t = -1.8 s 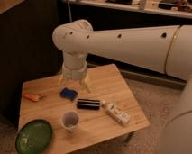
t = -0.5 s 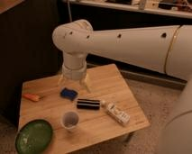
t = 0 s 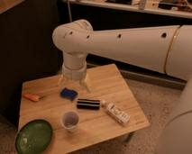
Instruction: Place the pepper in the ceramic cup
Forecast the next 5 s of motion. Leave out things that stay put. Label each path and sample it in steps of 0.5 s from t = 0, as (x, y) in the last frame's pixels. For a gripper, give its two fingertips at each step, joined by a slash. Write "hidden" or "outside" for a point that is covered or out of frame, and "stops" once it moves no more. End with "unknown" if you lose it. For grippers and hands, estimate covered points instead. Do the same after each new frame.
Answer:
robot's right gripper: (62, 86)/(89, 91) (63, 85)/(89, 88) (62, 85)/(86, 80) (62, 84)/(85, 78) (48, 84)/(68, 75) (38, 88)/(55, 75) (34, 89)/(49, 77) (29, 91)/(43, 80) (27, 94)/(41, 84) (28, 95)/(41, 85) (28, 95)/(41, 85)

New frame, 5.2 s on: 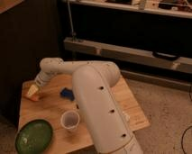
orange carrot-shaped toy vegetable: (32, 97) (32, 97) (32, 97) (32, 97) (32, 97) (32, 97) (32, 97) (29, 92) (26, 84) (26, 80) (35, 89)
robot's right gripper: (28, 95)/(41, 85) (27, 99)/(38, 85) (31, 100)/(41, 86) (30, 101)/(39, 87) (28, 103)/(36, 91) (31, 99)/(33, 96) (32, 98)/(33, 96) (31, 95)/(33, 93) (28, 84)/(29, 82) (32, 83)/(33, 81) (40, 94)/(42, 92)

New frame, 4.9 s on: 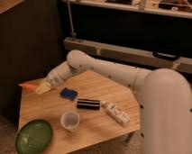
orange carrot-shaped toy vegetable: (33, 87) (43, 95) (52, 98) (63, 103) (73, 110) (72, 111) (75, 109) (77, 111) (77, 116) (78, 117) (76, 116)
robot's right gripper: (40, 93)/(41, 91) (47, 99)/(48, 97) (58, 102)/(59, 99) (68, 107)/(69, 104) (76, 113)/(77, 111) (75, 113)/(77, 111) (78, 111)/(79, 109) (80, 113)/(82, 112) (80, 117)/(82, 116) (81, 118)/(83, 117) (78, 117)/(80, 116)

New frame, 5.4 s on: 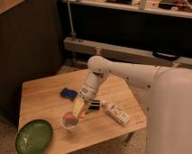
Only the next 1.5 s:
robot's right gripper: (76, 116)/(78, 115) (77, 116)/(79, 115) (73, 116)/(80, 114) (71, 116)/(83, 112)

